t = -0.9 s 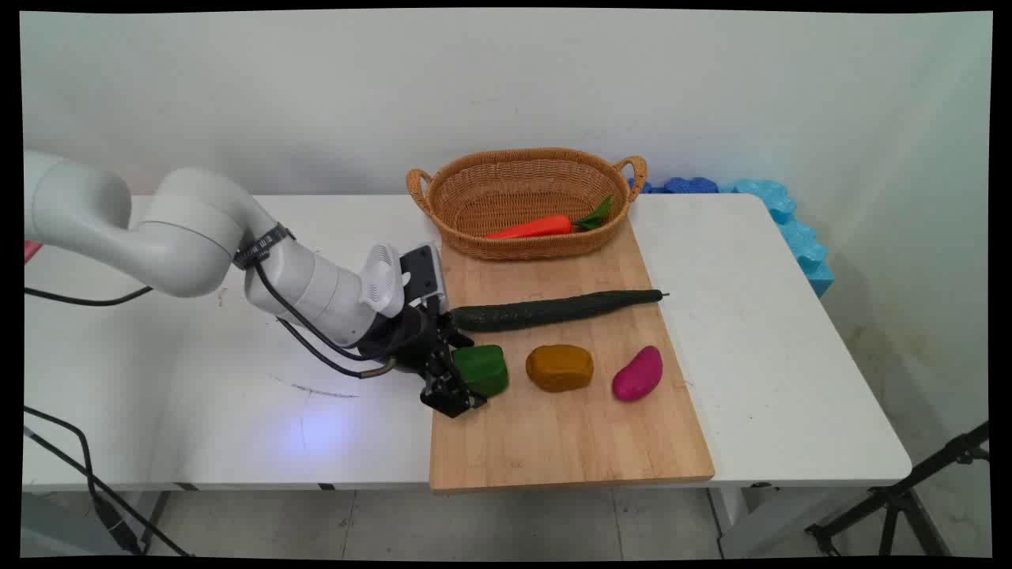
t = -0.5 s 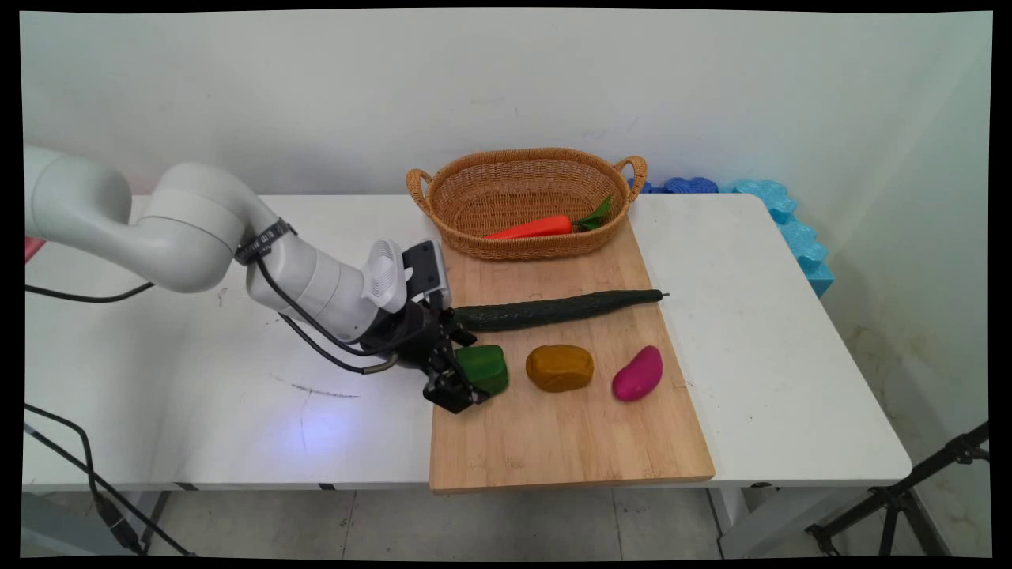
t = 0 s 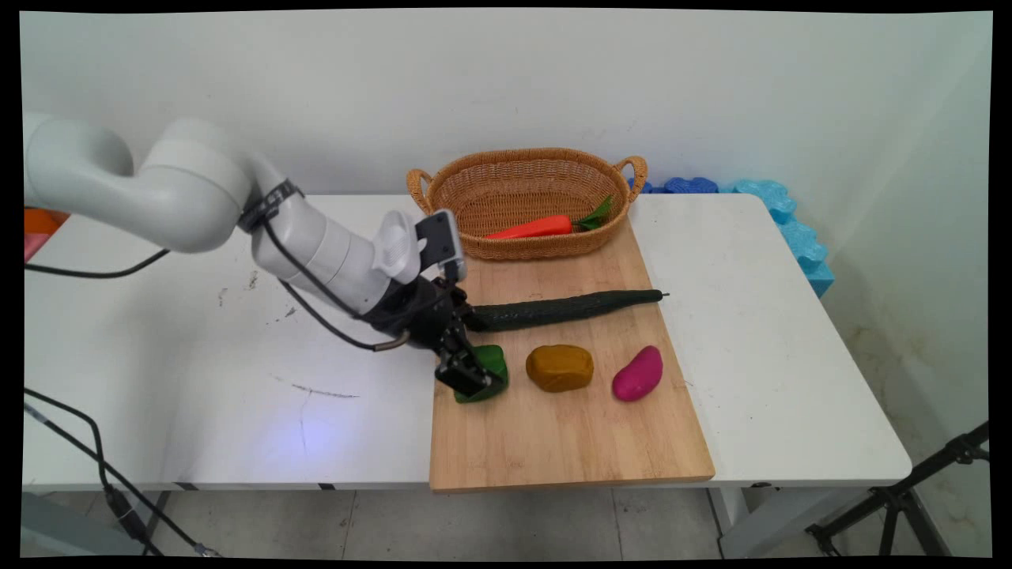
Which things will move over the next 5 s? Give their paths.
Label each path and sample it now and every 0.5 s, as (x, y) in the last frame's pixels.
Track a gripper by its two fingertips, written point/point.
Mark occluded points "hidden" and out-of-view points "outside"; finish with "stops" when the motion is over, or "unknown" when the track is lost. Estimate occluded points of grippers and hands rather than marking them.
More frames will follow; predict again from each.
yellow-brown potato: (560, 367) (560, 367) (560, 367) (562, 366) (568, 364) (574, 328) (582, 267) (569, 205) (536, 174) (516, 181) (504, 191)
black robot gripper: (496, 381)/(484, 322) (525, 375)/(510, 318) (548, 387)/(533, 330) (566, 392)/(553, 340) (574, 381)/(566, 345) (578, 345)/(570, 309) (587, 285)/(579, 250) (575, 223)/(568, 190) (542, 191)/(536, 160) (523, 197)/(518, 167) (512, 205)/(508, 177)

